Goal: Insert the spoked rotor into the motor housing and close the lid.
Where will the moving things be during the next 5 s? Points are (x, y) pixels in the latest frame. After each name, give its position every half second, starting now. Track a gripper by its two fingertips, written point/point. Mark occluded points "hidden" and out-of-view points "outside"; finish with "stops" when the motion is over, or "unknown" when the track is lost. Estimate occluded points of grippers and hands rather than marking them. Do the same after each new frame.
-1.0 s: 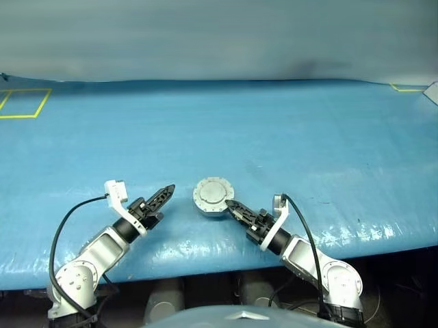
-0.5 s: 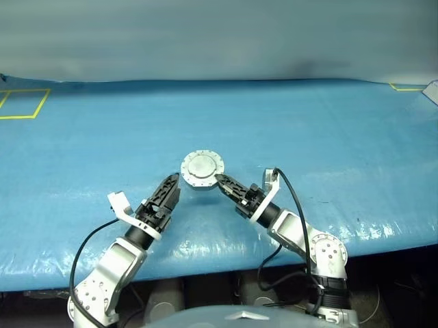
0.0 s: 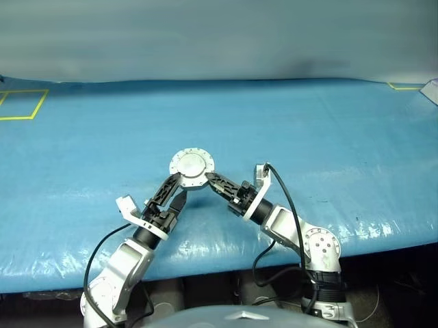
round silver motor housing: (192, 168) (184, 179) (177, 172) (171, 161) (169, 150) (172, 140) (163, 141) stops
left gripper: (180, 172)/(186, 190) (183, 172)/(187, 191) (179, 164)/(182, 180) (172, 153)/(174, 167) (170, 142)/(172, 154) (175, 132)/(176, 143) (162, 132)/(163, 144) (147, 161)/(165, 168) (146, 175)/(174, 183) (150, 175)/(179, 186) (153, 177)/(180, 188)
right gripper: (208, 182)/(205, 173) (201, 191)/(198, 183) (202, 196)/(207, 187) (205, 200)/(220, 190) (208, 206)/(229, 189) (210, 213)/(232, 195) (209, 216)/(230, 198) (218, 205)/(240, 189) (229, 196)/(253, 182) (232, 195)/(258, 181) (232, 197)/(257, 183)

